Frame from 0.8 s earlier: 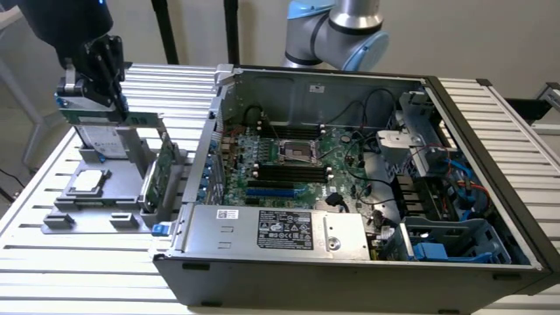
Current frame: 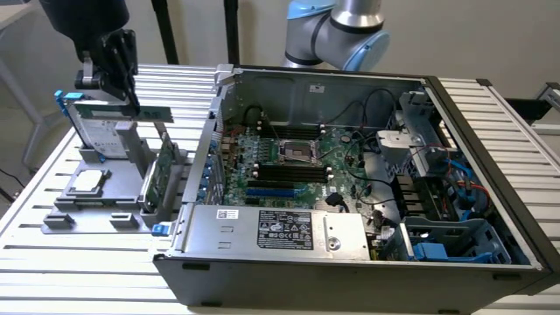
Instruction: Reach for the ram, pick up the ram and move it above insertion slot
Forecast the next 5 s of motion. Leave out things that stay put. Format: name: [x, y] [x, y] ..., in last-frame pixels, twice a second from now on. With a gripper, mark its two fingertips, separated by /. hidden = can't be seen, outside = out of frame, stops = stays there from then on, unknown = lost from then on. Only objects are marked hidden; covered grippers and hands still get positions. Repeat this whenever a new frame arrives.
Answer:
green RAM module: [124, 113] [134, 111] [144, 109] [153, 107] [163, 105] [174, 103] [184, 102] [194, 100] [206, 99] [218, 98] [231, 97]
gripper: [149, 112]/[148, 114] [159, 110]/[159, 112] [169, 109]/[169, 110] [180, 107]/[180, 109] [190, 105]/[190, 107] [201, 104]/[201, 106] [211, 102]/[211, 104] [221, 101]/[221, 103] [232, 100]/[232, 102] [244, 99]/[244, 101] [256, 98]/[256, 100]

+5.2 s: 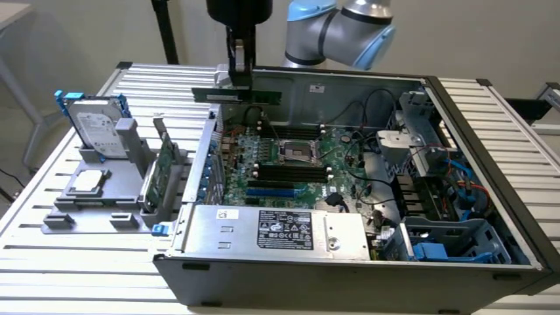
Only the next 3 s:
green RAM module: [236, 96] [249, 98] [262, 99] [275, 100] [288, 101] stops
gripper: [262, 98]/[262, 99] [276, 97]/[277, 99] [290, 97]/[291, 99] [304, 99]/[304, 101] [310, 103]/[310, 105] stops

